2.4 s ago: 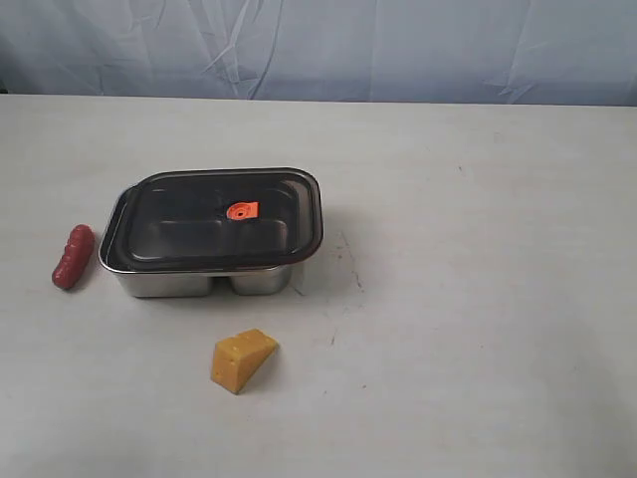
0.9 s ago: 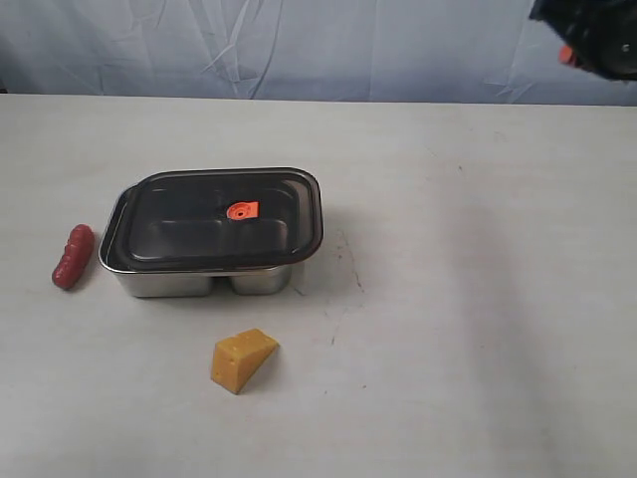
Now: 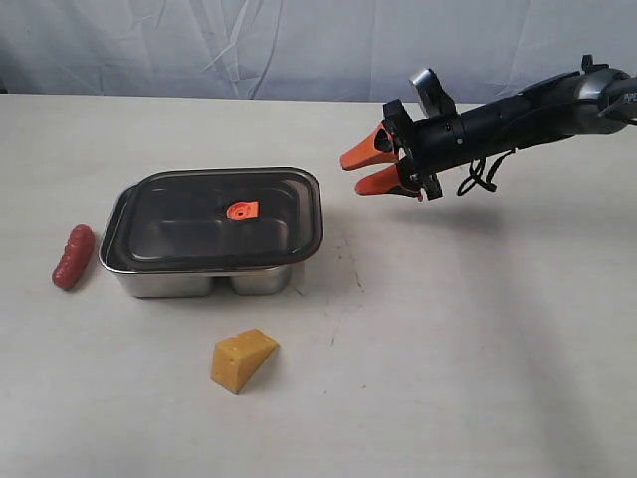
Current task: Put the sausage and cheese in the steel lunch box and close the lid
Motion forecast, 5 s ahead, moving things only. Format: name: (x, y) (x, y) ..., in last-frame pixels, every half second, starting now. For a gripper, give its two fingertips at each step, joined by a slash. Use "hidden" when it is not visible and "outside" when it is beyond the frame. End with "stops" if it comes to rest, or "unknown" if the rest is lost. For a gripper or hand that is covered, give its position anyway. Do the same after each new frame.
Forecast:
dark transparent lid with orange valve: (225, 218) (225, 218) (225, 217) (227, 216) (253, 187) (336, 126) (429, 97) (434, 150) (410, 208) (398, 249) (395, 278)
robot's right gripper: (341, 162)/(358, 188) (307, 183)/(327, 209) (288, 196)/(310, 220) (289, 209)/(300, 220) (313, 173)/(321, 182) (372, 59)/(378, 67) (480, 61)/(488, 58) (449, 122)/(452, 110) (403, 233)/(402, 217) (384, 308)/(385, 290) (381, 379)/(385, 346)

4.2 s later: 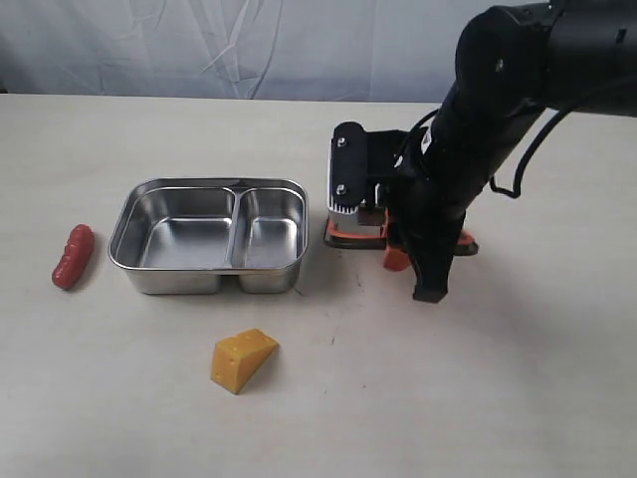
dark transparent lid with orange valve: (400, 232) (397, 261) (394, 289) (392, 307) stops
red sausage: (73, 256) (73, 256) (73, 256) (73, 256) (73, 256) (73, 256) (73, 256) (73, 256) (73, 256) (73, 256) (70, 232)
robot's left gripper: outside outside outside outside outside outside outside (24, 234)/(70, 221) (28, 245)/(75, 237) (60, 261)/(102, 255) (63, 264)/(91, 260)
robot's right gripper: (391, 273)/(390, 256) (379, 332)/(381, 311) (381, 389)/(388, 347) (340, 226)/(341, 225) (338, 221)/(338, 221) (397, 182)/(397, 182) (407, 174)/(407, 173) (407, 182)/(408, 182) (408, 187)/(408, 187) stops

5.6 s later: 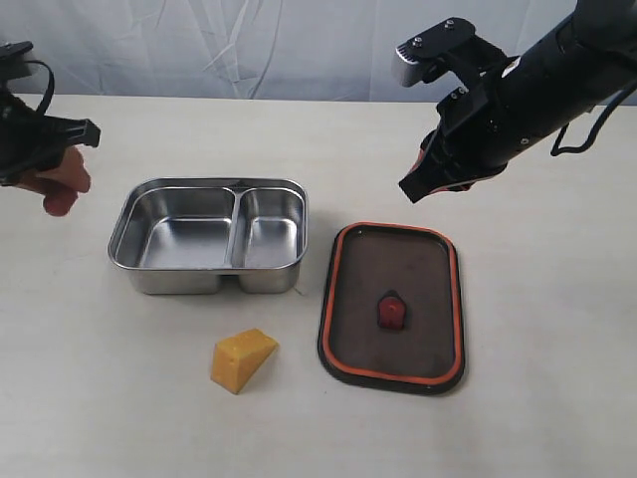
red sausage: (66, 183) (136, 180) (158, 213) (176, 255) (176, 255) (176, 255) hidden hidden (176, 255) stops
yellow cheese wedge: (242, 360) (242, 360) (242, 360) (242, 360) (242, 360) (242, 360) (242, 360) (242, 360) (244, 367) (246, 378) (243, 382)
robot's left gripper: (61, 189)/(90, 185) (139, 179)/(166, 179) (152, 210)/(178, 211) (152, 231)/(195, 231) (208, 299)/(253, 317) (216, 326)/(259, 351) (213, 350)/(257, 374) (226, 338)/(269, 360) (235, 347)/(265, 363) (243, 369)/(275, 384) (240, 369)/(271, 384)
robot's right gripper: (408, 191)/(408, 191) (409, 189)/(409, 189) (409, 189)/(409, 189) (412, 197)/(412, 197) (424, 202)/(424, 202) stops

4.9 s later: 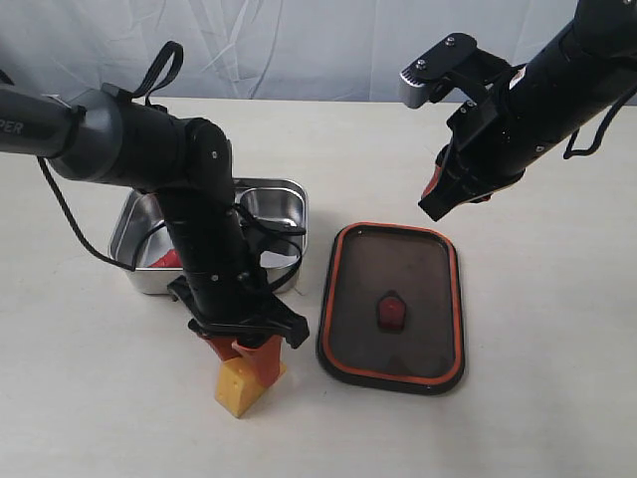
yellow cheese wedge: (248, 383) (240, 375) (240, 357) (245, 309) (255, 239) (262, 214) (266, 224) (269, 235) (271, 242) stops
robot's left gripper: (242, 371)/(274, 386) (235, 356)/(265, 373) (232, 352)/(262, 369) (244, 298)/(273, 316) (249, 203)/(276, 224) (261, 193)/(287, 215) (251, 189)/(272, 205) (216, 179)/(217, 180) (199, 229)/(200, 229) (192, 220)/(192, 221) (181, 220)/(182, 220)
robot's right gripper: (428, 205)/(428, 205) (428, 205)/(428, 205) (428, 205)/(428, 205) (430, 205)/(430, 205) (430, 205)/(430, 205) (432, 212)/(432, 212) (482, 187)/(482, 187) (468, 222)/(501, 215) (446, 212)/(475, 206) (433, 253)/(460, 244) (443, 255)/(452, 251)

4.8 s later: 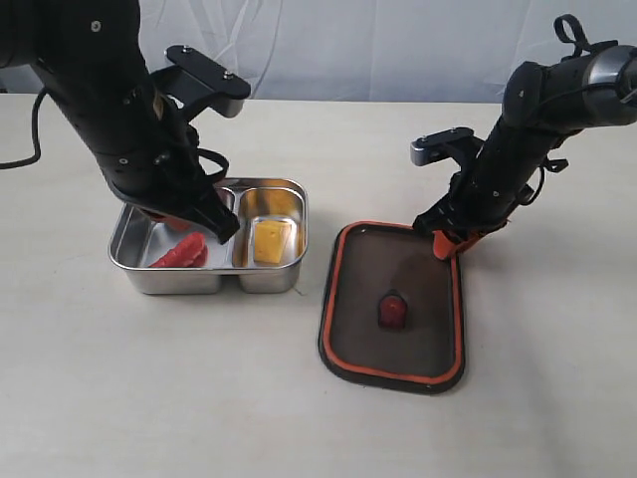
dark transparent lid with orange valve: (393, 306) (415, 281) (431, 253) (424, 206) (405, 194) (384, 188) (364, 189) (361, 184) (340, 173) (258, 122) (210, 106)
robot's left gripper: (187, 223)/(188, 224) (171, 211)/(172, 212) (223, 164)/(224, 165) (215, 170)/(253, 159) (272, 170)/(298, 146) (326, 191)/(357, 172) (332, 204)/(341, 201) (329, 200)/(338, 198) (311, 181)/(319, 179) (211, 117)/(220, 122) (169, 97)/(177, 107)
robot's right gripper: (437, 257)/(457, 250) (442, 255)/(452, 252) (484, 196)/(496, 195) (478, 155)/(489, 154) (452, 144)/(463, 145) (448, 142)/(459, 143) (429, 142)/(439, 143) (433, 140)/(444, 140) (434, 137)/(464, 135) (478, 88)/(513, 82) (480, 83)/(515, 76)

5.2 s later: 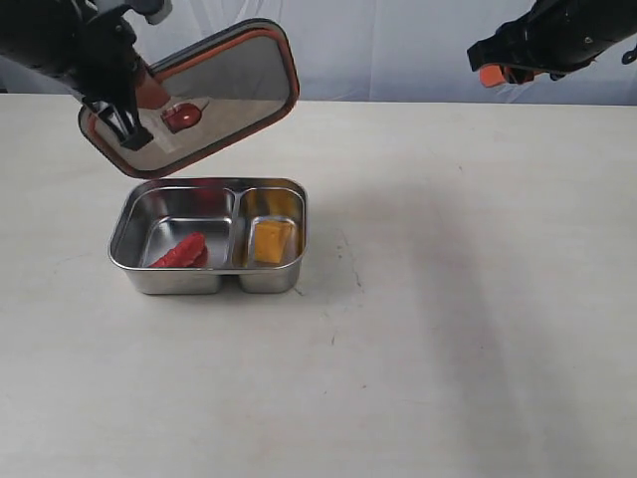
dark transparent lid with orange valve: (191, 100) (177, 144) (189, 154) (208, 197) (214, 218) (215, 225) (218, 231) (220, 236) (220, 235) (218, 232) (217, 230)
robot's left gripper: (161, 90)/(167, 103) (151, 124)/(154, 138) (162, 141)/(165, 157) (176, 222)/(179, 237) (184, 250)/(187, 268) (187, 257)/(190, 277) (166, 260)/(177, 312) (155, 259)/(164, 311) (137, 234)/(151, 284) (127, 243)/(150, 299) (95, 202)/(131, 258)
robot's right gripper: (482, 80)/(517, 72) (460, 93)/(495, 96) (450, 100)/(484, 106) (454, 94)/(489, 99) (454, 94)/(489, 99) (453, 100)/(488, 105) (454, 98)/(488, 103) (454, 98)/(488, 103) (453, 102)/(487, 107) (453, 103)/(487, 107) (449, 106)/(476, 110)

